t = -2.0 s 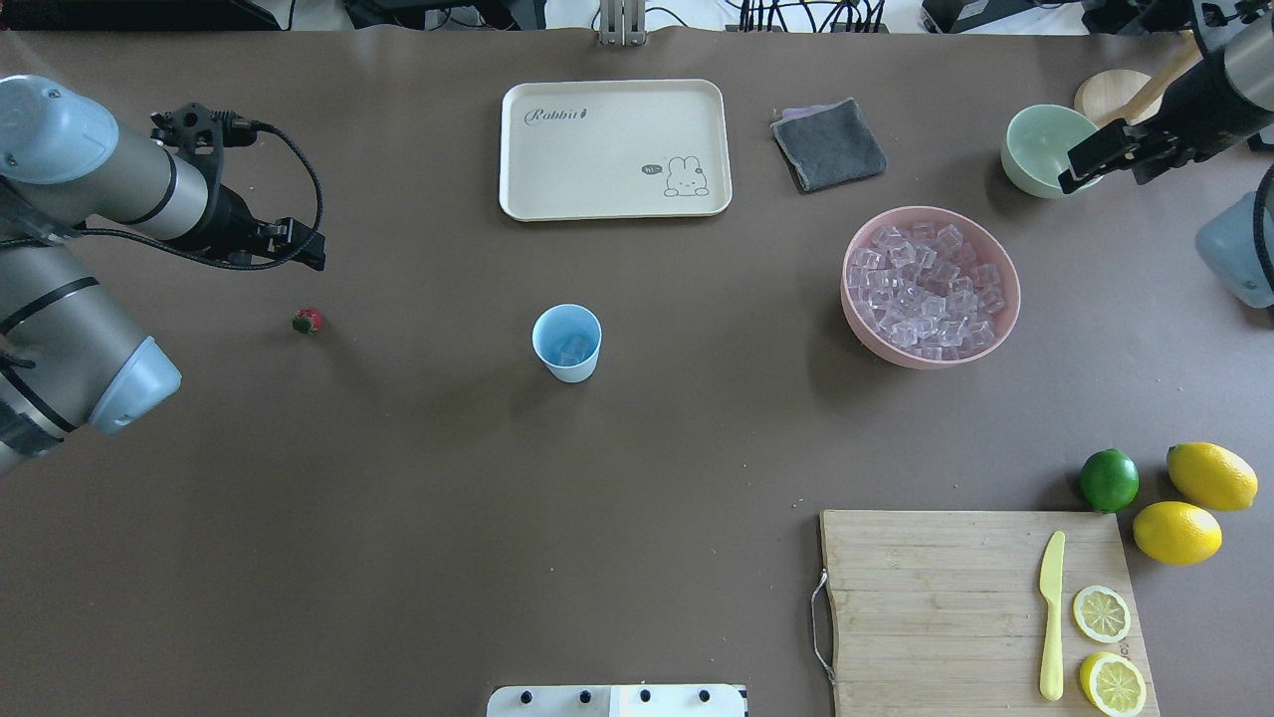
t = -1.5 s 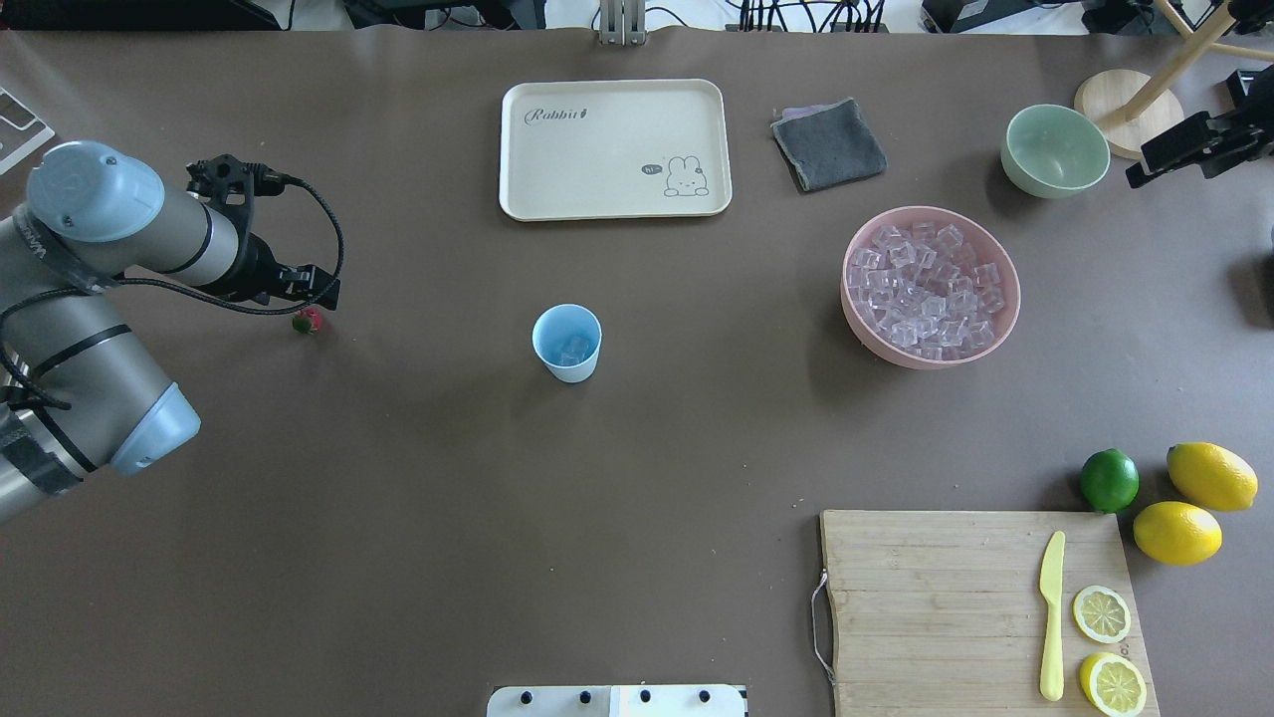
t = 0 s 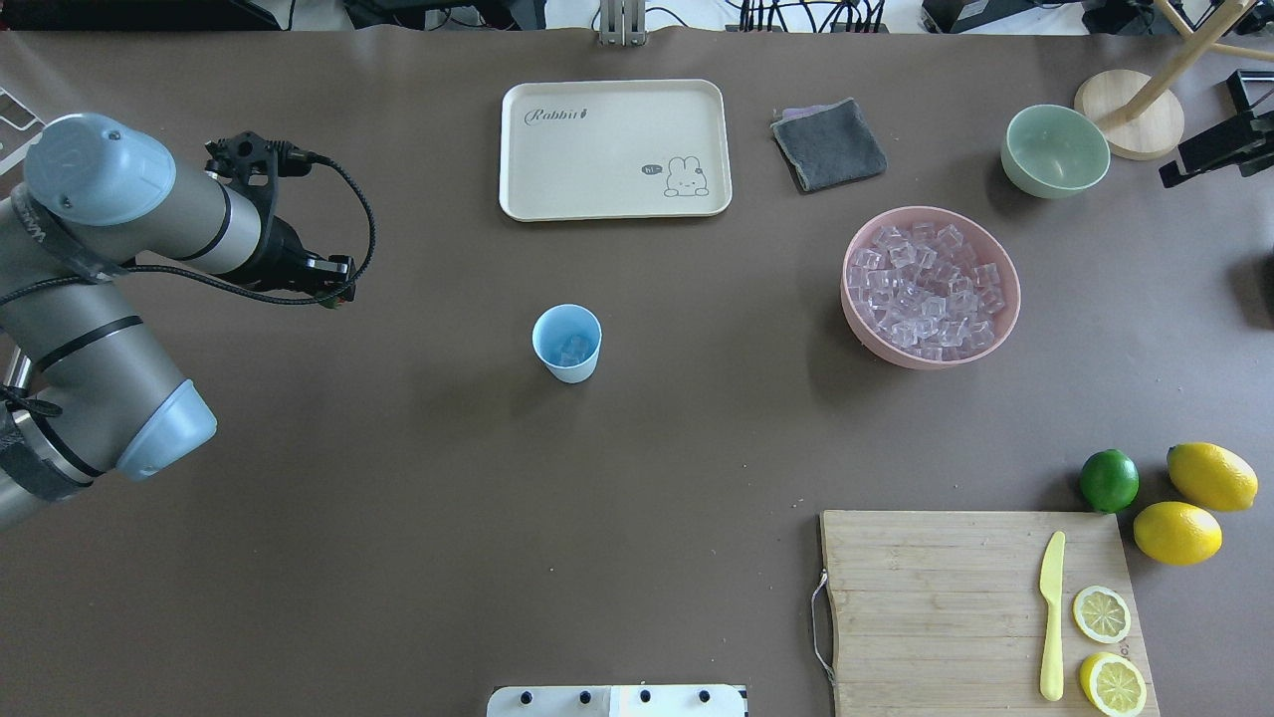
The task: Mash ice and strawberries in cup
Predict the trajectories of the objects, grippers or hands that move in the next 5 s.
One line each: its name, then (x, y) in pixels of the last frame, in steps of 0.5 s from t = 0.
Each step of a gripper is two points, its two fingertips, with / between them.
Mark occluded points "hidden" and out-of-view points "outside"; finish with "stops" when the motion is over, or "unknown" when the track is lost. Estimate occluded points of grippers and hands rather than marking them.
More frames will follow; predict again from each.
red strawberry: (332, 295) (411, 266) (496, 273) hidden hidden (581, 343) stops
robot's left gripper: (325, 292)/(349, 294) (407, 261)/(434, 262) (493, 272)/(521, 272) (551, 305)/(578, 306) (554, 315)/(583, 316) (474, 272)/(549, 270) (210, 161)/(287, 163) (22, 194)/(97, 202) outside/(41, 262) outside/(47, 276) outside/(68, 293)
robot's right gripper: (1166, 177)/(1239, 166) (1163, 184)/(1235, 173) (1159, 189)/(1231, 178) (1159, 191)/(1231, 180) (1160, 192)/(1232, 180) (1151, 194)/(1223, 182) (1139, 203)/(1210, 191) (1153, 214)/(1225, 201) (1187, 231)/(1260, 217) stops

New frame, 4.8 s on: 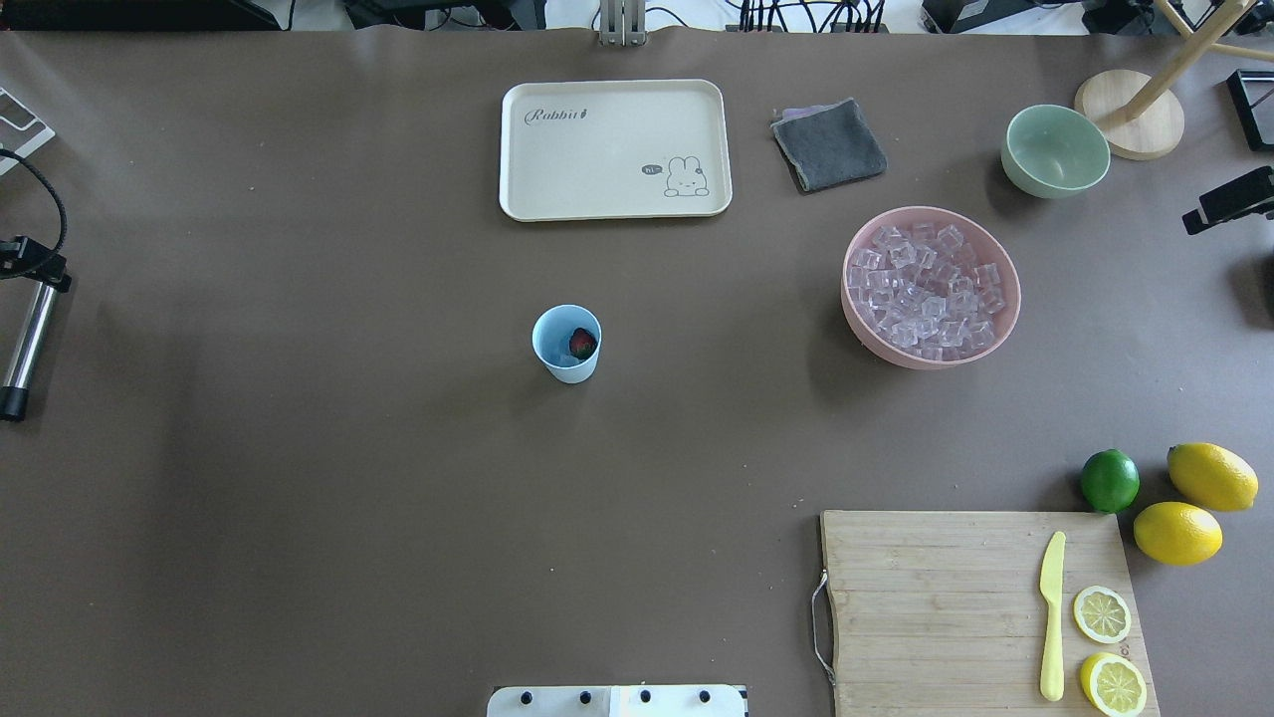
steel muddler with black tip: (32, 341) (32, 341) (40, 333) (84, 275) (253, 226) (422, 178) (518, 213) (541, 238) (544, 239) stops
robot's left gripper: outside/(60, 285) (7, 294)/(73, 300) (48, 295)/(68, 297) (91, 228)/(111, 230) (185, 64)/(207, 63) (386, 83)/(411, 81) (515, 168)/(540, 167) (517, 183)/(542, 183) (523, 206)/(548, 206) (535, 212)/(559, 212) (531, 184)/(556, 184)
robot's right gripper: (1191, 225)/(1264, 210) (1182, 224)/(1255, 209) (1182, 225)/(1255, 210) (1186, 228)/(1259, 213) (1190, 243)/(1263, 228) (1210, 274)/outside (1225, 281)/outside (1232, 284)/outside (1234, 285)/outside (1239, 289)/outside (1251, 293)/outside

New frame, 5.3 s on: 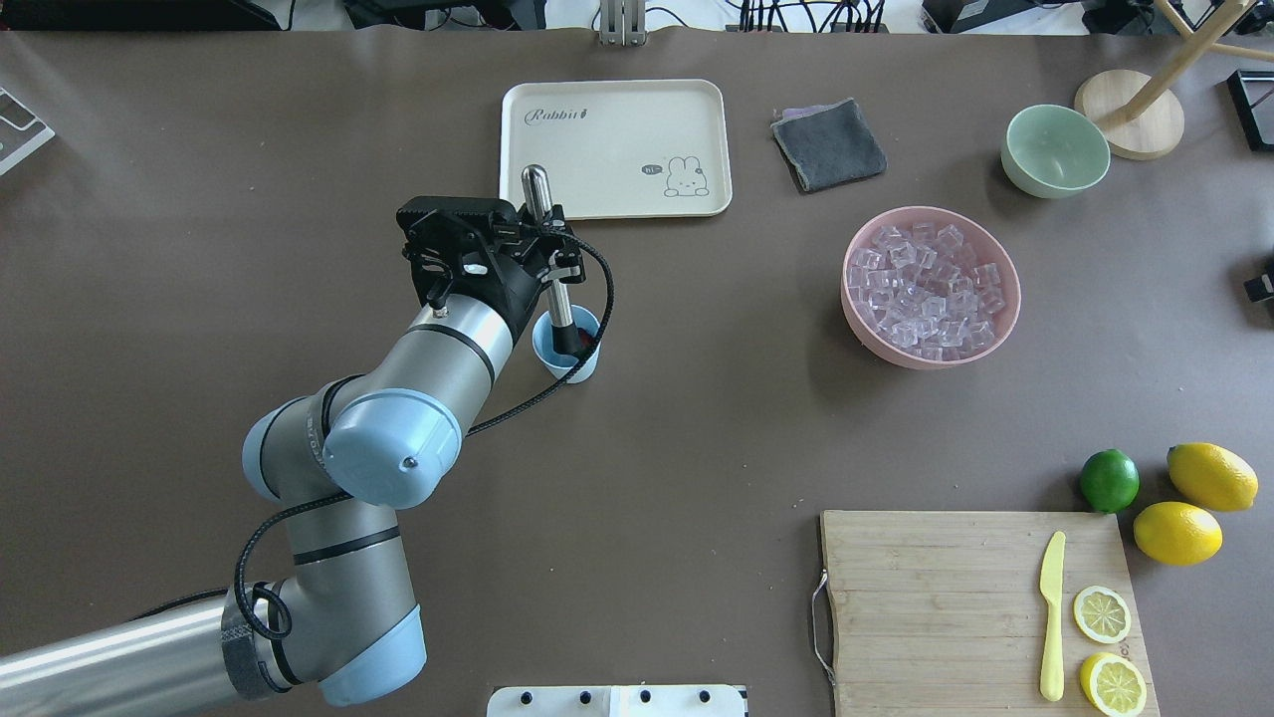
steel muddler with black tip: (551, 261) (539, 228) (353, 85) (206, 90) (106, 226) (51, 312) (49, 326) stops
robot's left gripper: (533, 210)/(558, 212) (527, 192)/(551, 194) outside (111, 10)/(134, 4) (78, 194)/(101, 195) (57, 273)/(78, 275) (21, 253)/(69, 257) outside outside outside outside
robot's right gripper: (1253, 291)/outside (1251, 285)/outside (1252, 287)/outside (1250, 285)/outside (1249, 281)/outside (1245, 274)/outside (1246, 274)/outside (1258, 286)/outside outside outside outside

